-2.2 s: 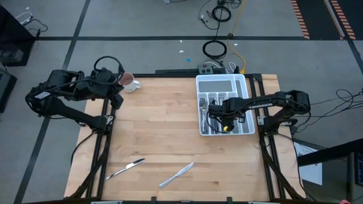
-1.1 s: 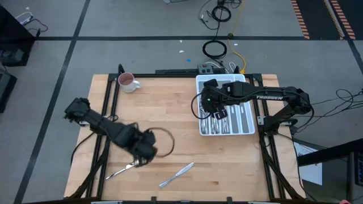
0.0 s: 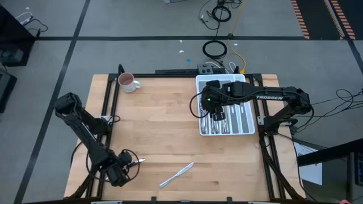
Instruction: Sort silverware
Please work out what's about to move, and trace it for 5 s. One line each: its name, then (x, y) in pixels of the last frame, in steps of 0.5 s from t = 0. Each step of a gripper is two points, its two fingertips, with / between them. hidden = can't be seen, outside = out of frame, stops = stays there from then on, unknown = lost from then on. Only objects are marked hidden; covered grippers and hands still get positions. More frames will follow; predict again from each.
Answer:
shiny silver table knife: (126, 168) (126, 168) (126, 168) (125, 167) (127, 169) (128, 150) (129, 151) (131, 152) (131, 152) (133, 152) (136, 152)
robot's left gripper: (118, 169)/(122, 175) (121, 168)/(124, 174) (122, 166)/(125, 171) (123, 166)/(123, 167) (125, 166)/(125, 166) (129, 158)/(129, 158) (129, 150)/(132, 155) (126, 151)/(130, 157) (126, 152)/(127, 155) (129, 153)/(129, 153) (139, 153)/(139, 153)

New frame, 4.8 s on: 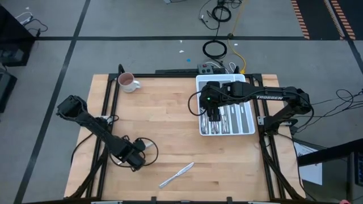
shiny silver table knife: (136, 153) (136, 151) (136, 149) (136, 149) (136, 150) (137, 151) (139, 153) (149, 151) (165, 152) (168, 151) (169, 153)
robot's left gripper: (133, 154)/(133, 155) (138, 148)/(138, 148) (124, 152)/(124, 152) (122, 158)/(122, 158) (127, 160)/(127, 160) (134, 149)/(134, 149) (128, 154)/(128, 154) (144, 149)/(144, 149) (159, 138)/(159, 138) (149, 137)/(150, 137) (138, 136)/(138, 136)
robot's right gripper: (205, 108)/(205, 99) (198, 114)/(198, 105) (169, 131)/(168, 123) (158, 138)/(156, 130) (165, 138)/(163, 130) (169, 141)/(167, 133) (171, 140)/(169, 132) (172, 139)/(170, 131) (175, 139)/(173, 131) (173, 146)/(169, 138) (172, 155)/(168, 148)

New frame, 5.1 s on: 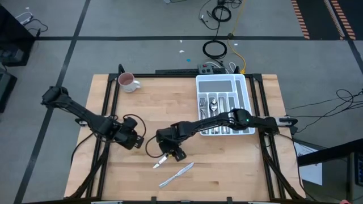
shiny silver table knife: (170, 154) (170, 155) (170, 153) (172, 146) (176, 138) (176, 138) (176, 138) (176, 138) (175, 136) (175, 134) (185, 113)
robot's right gripper: (171, 154)/(167, 147) (177, 151)/(174, 145) (177, 146)/(176, 146) (177, 143)/(177, 143) (180, 136)/(180, 136) (178, 141)/(177, 134) (178, 141)/(176, 134) (179, 139)/(179, 138) (178, 138)/(178, 138) (177, 135)/(177, 135) (178, 119)/(178, 119)

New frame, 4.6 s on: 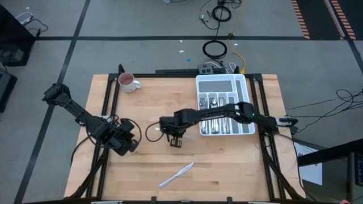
shiny silver table knife: (175, 134) (187, 107) (210, 103) (223, 112) (224, 114) stops
robot's right gripper: (176, 134)/(176, 134) (183, 113)/(183, 113) (209, 94)/(209, 94) (222, 105)/(222, 105) (223, 111)/(223, 111) (225, 112)/(225, 112) (223, 115)/(224, 114) (217, 111)/(221, 110) (192, 136)/(192, 130) (175, 161)/(172, 155) (175, 175)/(172, 170)

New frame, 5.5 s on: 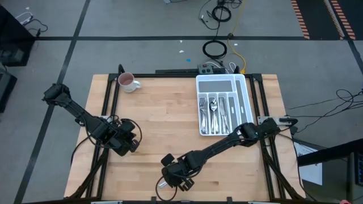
silver table knife: (176, 175) (176, 175) (181, 171) (188, 165) (193, 155) (196, 151) (195, 149) (195, 147) (196, 148) (199, 148) (213, 130)
robot's right gripper: (173, 178)/(170, 174) (179, 175)/(176, 172) (181, 172)/(181, 172) (186, 164)/(186, 164) (192, 157)/(192, 157) (190, 153)/(191, 152) (192, 149)/(195, 142) (195, 152)/(196, 149) (193, 149)/(193, 149) (192, 147)/(192, 147) (207, 130)/(207, 130)

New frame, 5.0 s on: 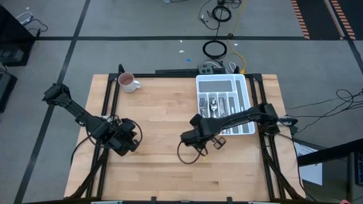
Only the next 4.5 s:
silver table knife: (213, 130) (235, 112) (230, 113) (224, 114) stops
robot's left gripper: (136, 133)/(136, 134) (137, 132)/(137, 132) (139, 128)/(139, 128) (139, 126)/(140, 126) (139, 126)/(139, 126) (139, 126)/(139, 127) (139, 126)/(139, 126) (141, 127)/(141, 127) (148, 110)/(148, 111) (128, 96)/(128, 96)
robot's right gripper: (207, 130)/(207, 130) (233, 115)/(233, 115) (228, 116)/(228, 116) (225, 116)/(225, 116) (223, 118)/(223, 118) (223, 119)/(223, 119) (224, 122)/(221, 120) (217, 120)/(214, 117) (230, 123)/(228, 119) (263, 120)/(261, 115)

